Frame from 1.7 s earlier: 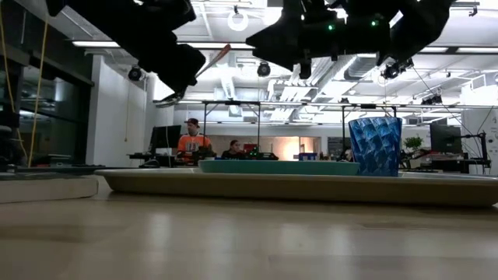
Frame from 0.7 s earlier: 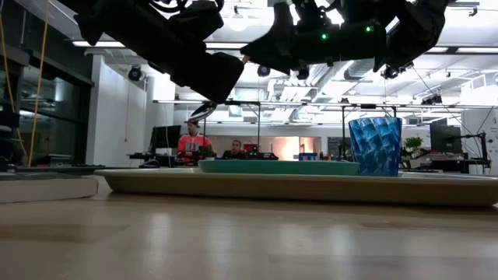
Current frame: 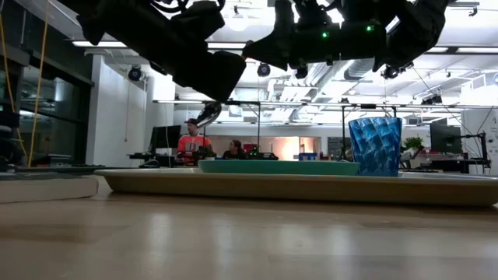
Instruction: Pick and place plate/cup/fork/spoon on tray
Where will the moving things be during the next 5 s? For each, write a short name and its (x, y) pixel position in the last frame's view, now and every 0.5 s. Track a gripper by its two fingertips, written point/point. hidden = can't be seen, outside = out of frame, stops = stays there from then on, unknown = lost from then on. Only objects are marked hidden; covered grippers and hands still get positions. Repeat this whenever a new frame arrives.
metal spoon with red handle: (223, 89) (232, 91) (230, 66) (225, 34) (220, 2) hidden hidden hidden hidden hidden (204, 0)
robot's left gripper: (227, 90)/(227, 90) (229, 87)/(230, 89) (204, 52)/(212, 54) (197, 47)/(201, 34) (195, 14)/outside outside outside outside outside outside outside
robot's right gripper: (242, 53)/(243, 53) (245, 58)/(245, 58) (254, 61)/(254, 61) (269, 6)/(269, 6) outside outside outside outside outside outside (237, 11)/outside

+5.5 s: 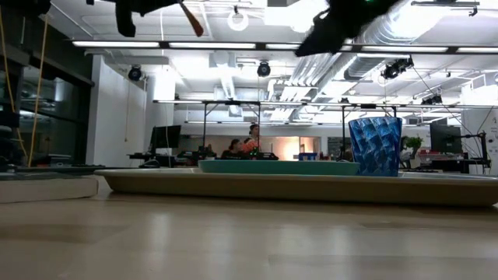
metal spoon with red handle: (185, 10) (189, 45) (182, 116) (185, 137) (187, 159) (188, 168) stops
beige tray: (303, 187) (303, 187) (304, 187) (309, 187) (313, 187) stops
teal plate: (279, 168) (279, 168) (280, 168) (286, 168) (292, 168) stops
robot's left gripper: outside (194, 44)/(194, 44) (188, 134)/(188, 134) (190, 165)/(190, 165) (191, 180)/(191, 180) (194, 177)/(194, 177) (190, 179)/(193, 179) (190, 171)/(197, 170) (202, 94)/(207, 91) outside outside
robot's right gripper: (295, 53)/(304, 46) (325, 26)/(326, 40) (322, 44)/(324, 57) (323, 45)/(324, 58) (323, 45)/(324, 57) (323, 45)/(324, 57) (323, 45)/(324, 57) (323, 45)/(324, 57) (322, 45)/(324, 57) (320, 35)/(321, 49) (319, 35)/(321, 48)

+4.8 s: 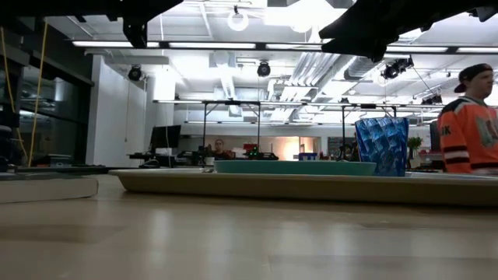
metal fork with red handle: hidden hidden hidden hidden hidden hidden hidden (493, 201) (473, 180) (468, 176) (467, 177)
robot's right gripper: (319, 35)/(321, 48) (321, 28)/(319, 45) (363, 72)/(348, 92) outside outside outside outside outside (412, 93)/(411, 93) (446, 139)/(446, 139) (458, 134)/(457, 134)

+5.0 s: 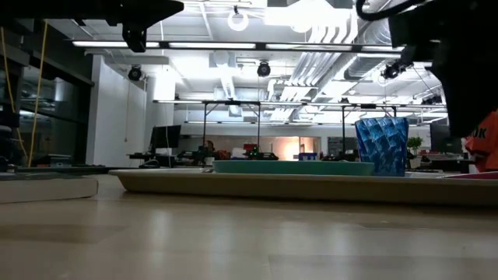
metal fork with red handle: (467, 177) (467, 177) (467, 177) (467, 177) (450, 146) (349, 60) (281, 34) (264, 40) (247, 47) (231, 47) (228, 46)
robot's left gripper: (182, 4)/outside (182, 4)/outside (182, 4)/outside (182, 4)/outside (182, 4)/outside (182, 4)/outside (182, 3)/outside (188, 14)/(186, 5) (212, 25)/(212, 12) (226, 28)/(227, 16) (226, 25)/(226, 24)
robot's right gripper: (458, 134)/(457, 134) (446, 133)/(436, 141) (458, 178)/(443, 179) (458, 188)/(445, 187) (468, 157)/(463, 158) (327, 39)/(326, 40) (269, 31)/(269, 32) (253, 41)/(254, 42) (239, 44)/(239, 45) (222, 42)/(223, 43) (223, 41)/(223, 42)

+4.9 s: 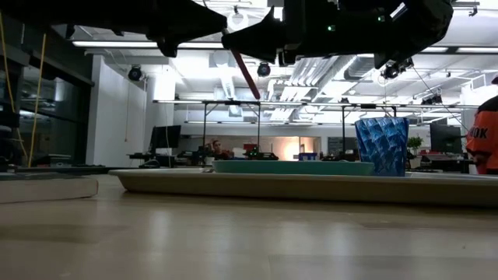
metal fork with red handle: (230, 46) (212, 40) (179, 8) (194, 4) (192, 10) (201, 35) (220, 53) (272, 27) (324, 0) (277, 11) (230, 23)
robot's left gripper: (226, 25)/(226, 24) (217, 38)/(217, 38) outside outside outside outside (193, 37)/(186, 29) (178, 40)/(176, 31) (189, 12)/(187, 0) (208, 19)/(206, 9) (209, 10)/outside
robot's right gripper: (223, 41)/(223, 42) (228, 62)/(234, 67) (247, 43)/(239, 62) (232, 22)/(219, 52) (208, 17)/(189, 52) (201, 52)/(199, 54) (227, 108)/(227, 108) (247, 66)/(247, 66) (309, 21)/(309, 22) (227, 44)/(227, 44) (199, 64)/(200, 64)

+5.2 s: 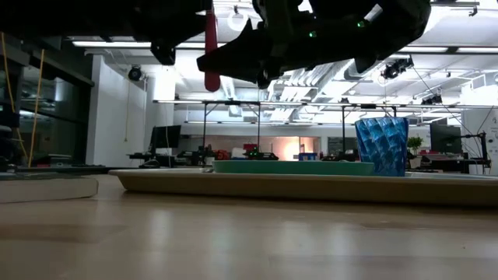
metal spoon with red handle: (189, 171) (189, 171) (189, 171) (189, 171) (189, 171) hidden hidden hidden hidden hidden (207, 171)
metal fork with red handle: (211, 27) (210, 30) (205, 49) (189, 89) (194, 132) (196, 161) (201, 170) stops
teal plate: (293, 168) (293, 168) (293, 168) (293, 168) (293, 168) (306, 168) (316, 168) stops
robot's left gripper: (215, 17)/(211, 4) (222, 28)/(221, 24) (215, 42)/(215, 42) (197, 95)/(197, 95) (198, 144)/(198, 144) (202, 172)/(202, 172) (207, 178)/(207, 178) (205, 179)/(210, 175) (213, 171)/(219, 166) (225, 159)/(226, 158) (233, 156)/(233, 156)
robot's right gripper: (199, 64)/(200, 65) (199, 65)/(200, 65) (217, 78)/(220, 82) (260, 68)/(264, 75) (262, 64)/(265, 72) stops

